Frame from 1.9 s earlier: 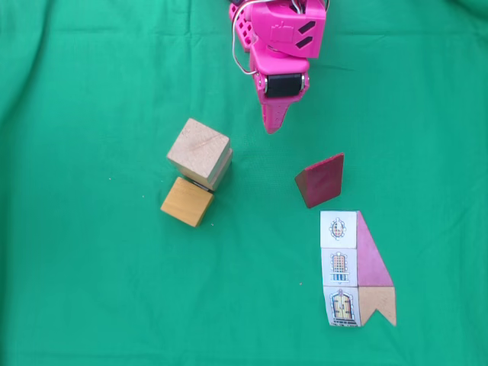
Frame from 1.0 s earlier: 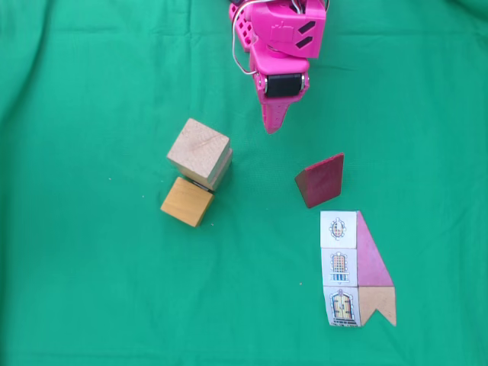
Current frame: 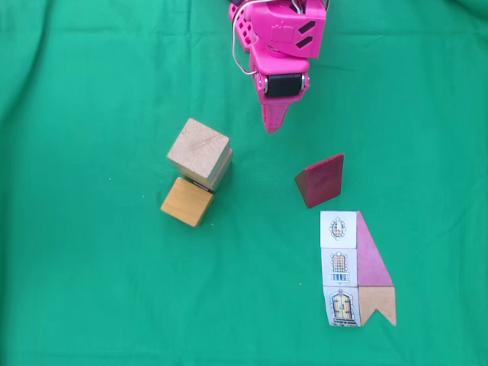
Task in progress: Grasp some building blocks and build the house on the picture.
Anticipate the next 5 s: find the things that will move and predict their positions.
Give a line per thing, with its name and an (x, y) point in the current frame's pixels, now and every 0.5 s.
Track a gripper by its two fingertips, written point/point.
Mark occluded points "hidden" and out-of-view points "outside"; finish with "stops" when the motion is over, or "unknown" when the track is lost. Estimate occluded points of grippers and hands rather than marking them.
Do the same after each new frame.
pink gripper: (268, 130)/(271, 133) (273, 122)/(275, 126) (268, 122)/(274, 126) (264, 157)/(273, 156) (301, 171)/(310, 168) (339, 185)/(347, 181) (345, 186)/(357, 181) (344, 185)/(360, 178) (342, 184)/(364, 175) (327, 187)/(363, 172) (315, 189)/(363, 169)

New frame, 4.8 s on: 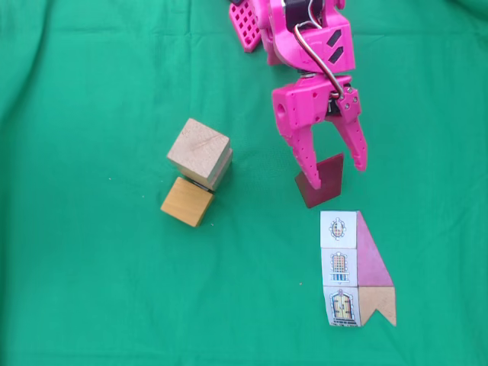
pink gripper: (317, 188)/(362, 170) (313, 189)/(363, 168) (308, 189)/(364, 166) (304, 189)/(364, 163) (300, 186)/(359, 160) (297, 184)/(354, 157) (297, 184)/(354, 157) (297, 185)/(355, 158) (298, 187)/(356, 159) (298, 187)/(356, 158) (294, 187)/(352, 159)

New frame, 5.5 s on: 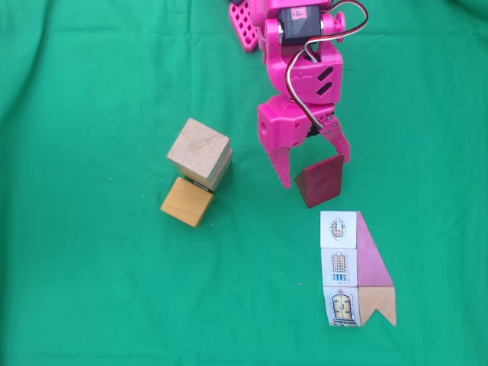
dark red wedge block: (320, 180) (320, 180) (313, 184) (308, 188) (310, 195) (312, 201) (316, 212) (299, 238) (253, 259) (207, 257) (183, 244)
pink gripper: (288, 188)/(347, 162) (288, 188)/(347, 162) (288, 188)/(338, 167) (289, 189)/(332, 173) (291, 194)/(335, 179) (292, 199)/(338, 185) (296, 209)/(344, 196) (277, 233)/(329, 223) (228, 250)/(285, 249) (180, 245)/(239, 253) (156, 230)/(214, 243)

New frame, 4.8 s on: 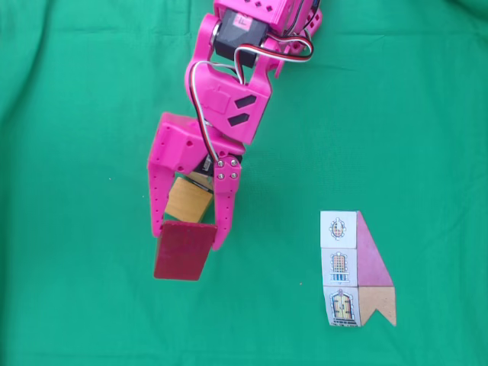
dark red wedge block: (184, 250) (182, 234) (181, 217) (180, 204) (181, 202) (175, 209) (172, 214) (174, 213) (178, 209) (179, 204) (177, 198)
pink gripper: (156, 236)/(215, 249) (155, 221)/(211, 235) (153, 206)/(208, 221) (152, 194)/(205, 209) (153, 193)/(206, 209) (147, 198)/(201, 214) (145, 199)/(199, 220) (147, 196)/(200, 219) (151, 193)/(203, 216) (153, 189)/(204, 212) (151, 183)/(201, 207)

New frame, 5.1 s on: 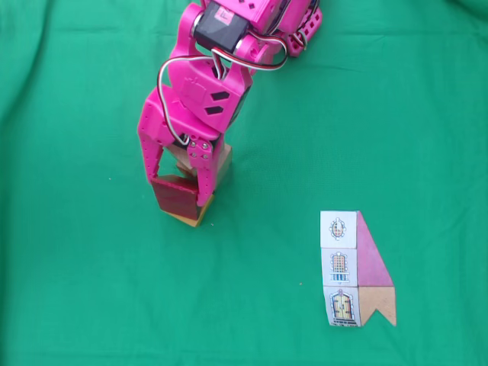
pink gripper: (151, 182)/(201, 206) (151, 182)/(201, 206) (151, 184)/(210, 208) (143, 162)/(199, 190) (134, 140)/(188, 173) (128, 128)/(157, 147) (127, 122)/(137, 125) (133, 126)/(139, 127) (141, 133)/(147, 134) (149, 139)/(155, 140) (156, 140)/(162, 140)

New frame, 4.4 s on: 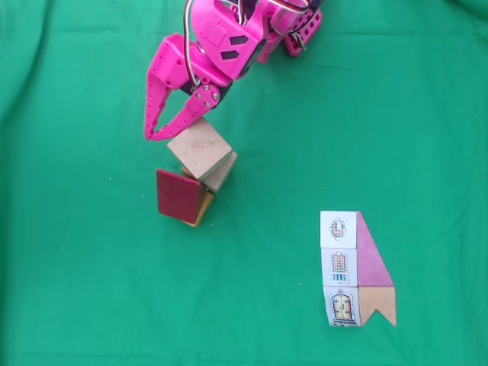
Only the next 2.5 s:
pink gripper: (147, 139)/(153, 140) (154, 139)/(161, 140) (161, 140)/(168, 140) (180, 147)/(187, 147) (197, 140)/(204, 139) (206, 126)/(213, 124)

